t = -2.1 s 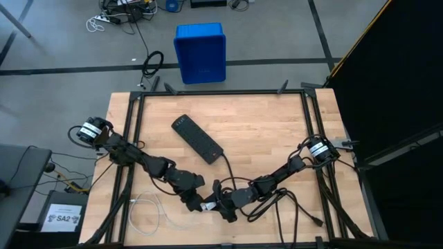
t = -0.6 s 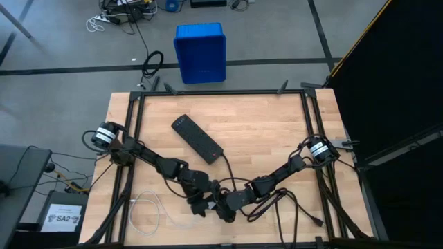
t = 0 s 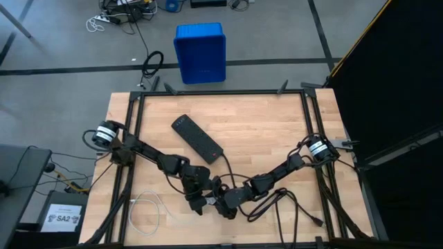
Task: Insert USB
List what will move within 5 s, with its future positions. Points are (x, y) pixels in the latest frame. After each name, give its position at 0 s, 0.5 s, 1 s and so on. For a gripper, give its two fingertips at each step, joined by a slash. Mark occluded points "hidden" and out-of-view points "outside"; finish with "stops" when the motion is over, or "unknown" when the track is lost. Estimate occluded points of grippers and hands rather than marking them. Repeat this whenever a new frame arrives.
white USB charger with cable: (211, 201) (210, 197) (210, 196) (205, 184) (201, 166) (197, 148) (201, 144) (200, 141) (200, 144) stops
robot's left gripper: (201, 212)/(202, 214) (202, 193)/(202, 195) (199, 172)/(199, 175) (182, 155)/(182, 156) (178, 155)/(178, 155) (177, 159)/(177, 159) (176, 143)/(176, 143) (180, 137)/(183, 146) (190, 137)/(193, 147) (203, 140)/(205, 151) (203, 138)/(206, 149)
robot's right gripper: (208, 202)/(205, 197) (209, 199)/(206, 194) (208, 197)/(206, 192) (202, 186)/(201, 180) (193, 171)/(192, 165) (192, 153)/(190, 148) (197, 148)/(195, 143) (196, 145)/(194, 139) (195, 147)/(194, 142) stops

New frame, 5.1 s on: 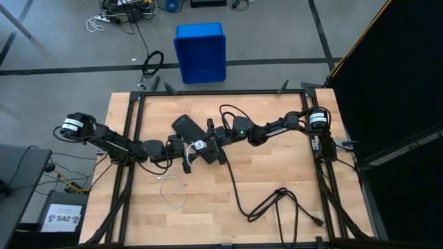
white USB charger with cable: (200, 145) (201, 145) (201, 144) (200, 144) (199, 145) (200, 147) (203, 147) (204, 147) (204, 153) (204, 156) (204, 158)
robot's left gripper: (203, 138)/(206, 149) (203, 140)/(205, 147) (203, 141)/(205, 146) (202, 142)/(204, 147) (200, 143)/(202, 148) (201, 147)/(203, 151) (203, 147)/(205, 151) (204, 148)/(206, 152) (206, 153)/(207, 158) (207, 155)/(208, 159) (207, 157)/(207, 158)
robot's right gripper: (196, 151)/(194, 145) (196, 152)/(194, 146) (196, 151)/(194, 145) (196, 151)/(194, 144) (197, 151)/(196, 144) (199, 153)/(198, 147) (208, 156)/(207, 150) (209, 156)/(208, 150) (206, 158)/(205, 152) (205, 160)/(203, 154) (205, 158)/(204, 158)

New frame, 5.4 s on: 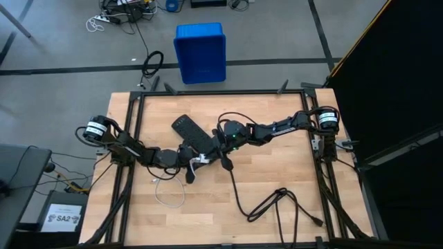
white USB charger with cable: (204, 159) (204, 164) (204, 168) (203, 158) (206, 156) (207, 160) (217, 160) (221, 159) (218, 156) (215, 155) (210, 156)
robot's left gripper: (208, 157)/(208, 161) (209, 153)/(210, 160) (209, 154)/(210, 157) (208, 152)/(208, 152) (205, 150)/(205, 150) (208, 149)/(208, 149) (209, 149)/(209, 149) (209, 150)/(209, 150) (209, 150)/(209, 150) (209, 150)/(209, 150) (203, 146)/(203, 151)
robot's right gripper: (205, 159)/(205, 159) (207, 160)/(207, 160) (207, 160)/(207, 160) (206, 159)/(206, 157) (205, 155)/(205, 149) (205, 161)/(204, 150) (207, 170)/(205, 160) (212, 169)/(210, 159) (213, 163)/(212, 156) (212, 159)/(212, 159) (202, 154)/(202, 154)

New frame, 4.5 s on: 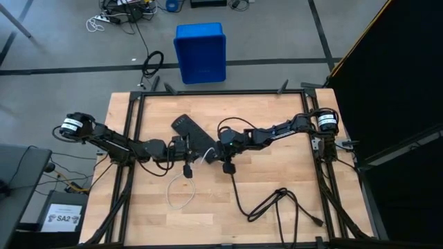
white USB charger with cable: (215, 155) (210, 156) (208, 158) (204, 152) (206, 135) (206, 132) (207, 130) (206, 129) (205, 131) (205, 134) (201, 137)
robot's left gripper: (209, 150)/(209, 150) (203, 146)/(203, 151) (195, 153)/(194, 162) (194, 143)/(194, 151) (192, 133)/(196, 140) (202, 127)/(208, 135) (202, 122)/(211, 130) (203, 122)/(212, 130) (204, 122)/(210, 127) (205, 124)/(209, 128) (202, 131)/(206, 136)
robot's right gripper: (212, 159)/(212, 159) (202, 154)/(202, 154) (200, 159)/(200, 159) (195, 152)/(195, 152) (198, 129)/(198, 129) (201, 121)/(201, 121) (202, 119)/(202, 119) (200, 119)/(200, 119) (199, 123)/(199, 123) (198, 127)/(199, 126) (197, 147)/(197, 135)

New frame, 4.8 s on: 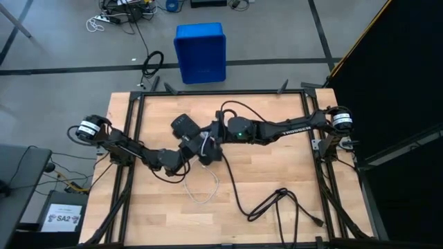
white USB charger with cable: (205, 136) (195, 139) (184, 142) (194, 146) (205, 149) (204, 150) (190, 158) (188, 160) (197, 156) (204, 153) (201, 151)
robot's left gripper: (204, 129)/(208, 133) (193, 134)/(197, 139) (186, 142)/(188, 147) (196, 143)/(198, 148) (209, 147)/(211, 151) (203, 144)/(206, 149) (194, 156)/(197, 161) (185, 158)/(187, 163) (201, 152)/(204, 157) (206, 150)/(208, 155) (201, 147)/(203, 152)
robot's right gripper: (197, 140)/(198, 132) (201, 153)/(201, 140) (214, 150)/(215, 143) (211, 157)/(211, 152) (208, 169)/(208, 164) (213, 183)/(212, 178) (211, 173)/(211, 168) (208, 159)/(209, 154) (213, 152)/(216, 143) (212, 156)/(216, 147) (212, 157)/(215, 148)

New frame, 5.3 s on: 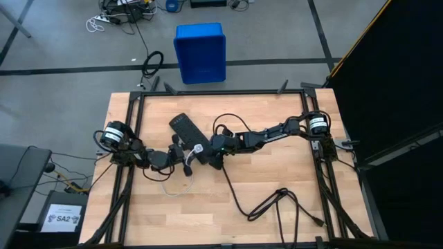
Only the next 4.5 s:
white USB charger with cable: (198, 149) (205, 149) (207, 141) (208, 139) (210, 140) (210, 136) stops
black power strip: (193, 138) (194, 138) (197, 134) (201, 131) stops
robot's left gripper: (199, 146)/(202, 151) (208, 148)/(209, 153) (208, 136)/(211, 142) (209, 136)/(211, 142) (211, 137)/(213, 143) (212, 129)/(215, 134) (209, 134)/(213, 138) stops
robot's right gripper: (210, 157)/(214, 148) (213, 155)/(216, 146) (217, 148)/(219, 139) (223, 141)/(226, 133) (225, 144)/(228, 137) (223, 144)/(225, 137) (220, 142)/(223, 135) stops

